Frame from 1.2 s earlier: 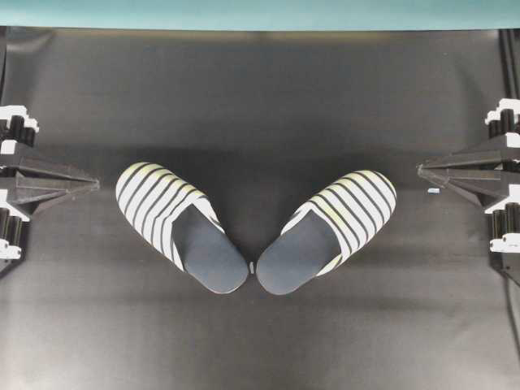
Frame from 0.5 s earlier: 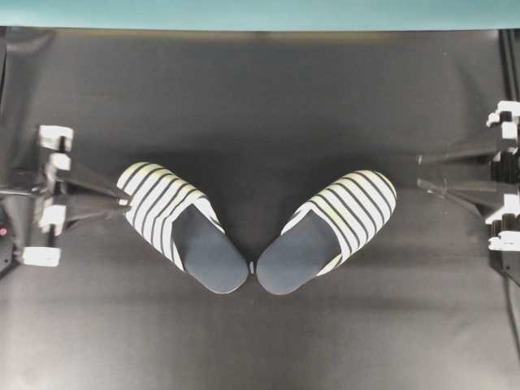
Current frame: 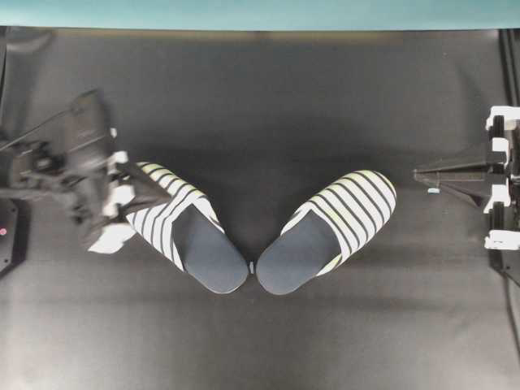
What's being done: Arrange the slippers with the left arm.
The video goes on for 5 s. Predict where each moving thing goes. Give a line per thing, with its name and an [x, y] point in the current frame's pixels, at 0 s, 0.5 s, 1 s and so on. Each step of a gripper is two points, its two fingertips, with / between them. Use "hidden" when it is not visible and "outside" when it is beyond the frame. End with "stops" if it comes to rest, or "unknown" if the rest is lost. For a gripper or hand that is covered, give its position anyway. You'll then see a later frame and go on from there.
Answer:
striped slipper: [180, 227] [180, 227] [180, 227] [181, 226] [199, 219] [220, 208] [217, 203] [217, 213] [223, 212] stops
left gripper: [171, 196]/[170, 201] [184, 190]/[189, 207] [180, 195]/[187, 208] [178, 197]/[181, 203] [195, 188]/[197, 194] [218, 178]/[219, 184] [218, 177]/[219, 183] [218, 187]/[219, 194] [221, 183]/[222, 199] [224, 176]/[218, 211] [277, 190]/[260, 223]
right gripper: [414, 171]/[414, 178] [418, 170]/[419, 176] [426, 170]/[426, 177] [428, 170]/[428, 176] [428, 171]/[428, 177] [427, 172]/[427, 178] stops

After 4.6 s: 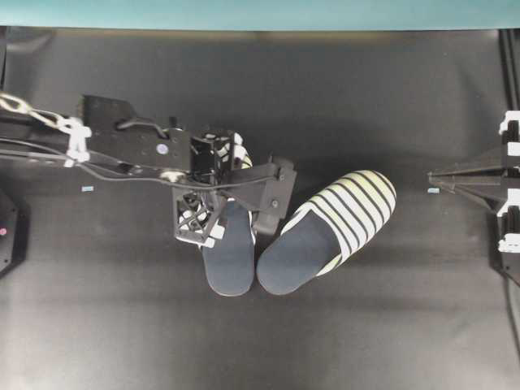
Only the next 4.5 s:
striped slipper: [327, 232] [327, 232] [327, 232] [318, 232] [303, 211] [295, 194] [293, 198] [296, 209] stops
left gripper: [226, 175]/[216, 210] [292, 194]/[274, 226] [313, 204]/[299, 224] [317, 203]/[310, 212] [302, 174]/[300, 181] [292, 158]/[292, 165] [291, 165]/[291, 171] [295, 173]/[293, 188] [291, 172]/[287, 202] [288, 170]/[281, 207]

